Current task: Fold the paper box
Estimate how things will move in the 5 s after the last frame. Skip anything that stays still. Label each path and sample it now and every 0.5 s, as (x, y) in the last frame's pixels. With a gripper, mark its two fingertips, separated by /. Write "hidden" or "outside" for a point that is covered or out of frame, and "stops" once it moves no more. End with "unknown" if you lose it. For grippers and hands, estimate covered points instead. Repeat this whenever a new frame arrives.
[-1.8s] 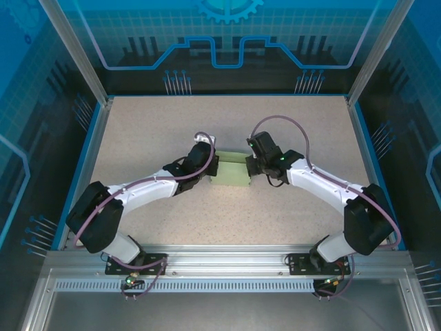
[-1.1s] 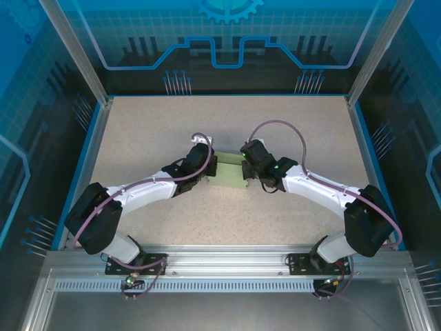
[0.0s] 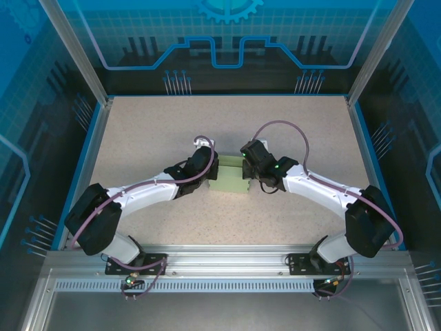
robot's left gripper: (210, 161)/(210, 161) (210, 161)/(210, 161) (208, 164)/(208, 164) (207, 167)/(207, 167) (202, 165)/(212, 166) (195, 163)/(212, 166) (190, 174)/(207, 178) (196, 186)/(212, 190) (199, 186)/(214, 192) (201, 184)/(215, 189) (205, 181)/(220, 185)

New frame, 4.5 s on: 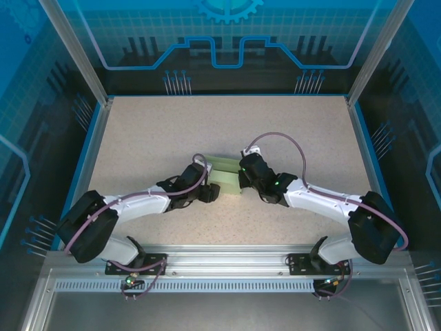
light green paper box: (224, 174) (228, 171) (231, 169) (233, 170) (235, 171) (234, 171) (233, 170) (232, 170) (231, 169) stops
robot's left gripper: (201, 184)/(215, 189) (205, 181)/(220, 185) (217, 181)/(231, 186) (221, 183)/(236, 190) (215, 181)/(231, 190) (210, 180)/(227, 190) (203, 176)/(220, 188) (202, 177)/(219, 190) (208, 167)/(223, 182) (212, 165)/(224, 177) (214, 165)/(224, 173)
robot's right gripper: (246, 169)/(246, 169) (247, 164)/(247, 164) (253, 154)/(254, 154) (256, 152)/(256, 152) (255, 156)/(255, 156) (254, 157)/(254, 157) (253, 157)/(254, 157) (253, 156)/(254, 156) (253, 157)/(253, 157) (254, 157)/(254, 157) (254, 153)/(254, 152)

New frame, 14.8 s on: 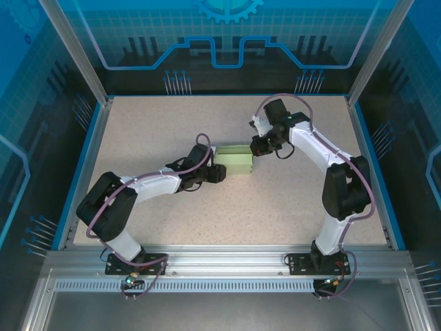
robot's left gripper: (212, 170)/(223, 172) (213, 170)/(225, 172) (210, 170)/(227, 173) (203, 173)/(222, 178) (206, 166)/(222, 176) (212, 145)/(228, 162) (212, 140)/(225, 160) (213, 145)/(225, 162) (215, 150)/(226, 167) (217, 153)/(225, 169) (218, 157)/(224, 169)

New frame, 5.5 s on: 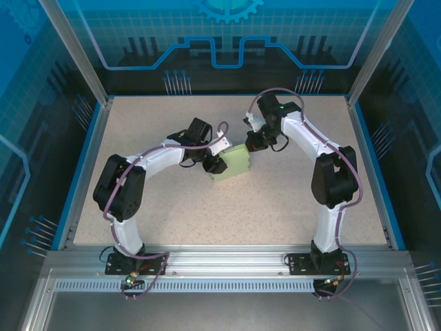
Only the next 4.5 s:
robot's left gripper: (220, 159)/(225, 168) (220, 159)/(225, 168) (218, 157)/(226, 169) (216, 151)/(228, 164) (205, 156)/(216, 163) (207, 160)/(211, 162) (207, 159)/(210, 161) (206, 161)/(211, 163) (207, 160)/(210, 162) (208, 160)/(209, 160)

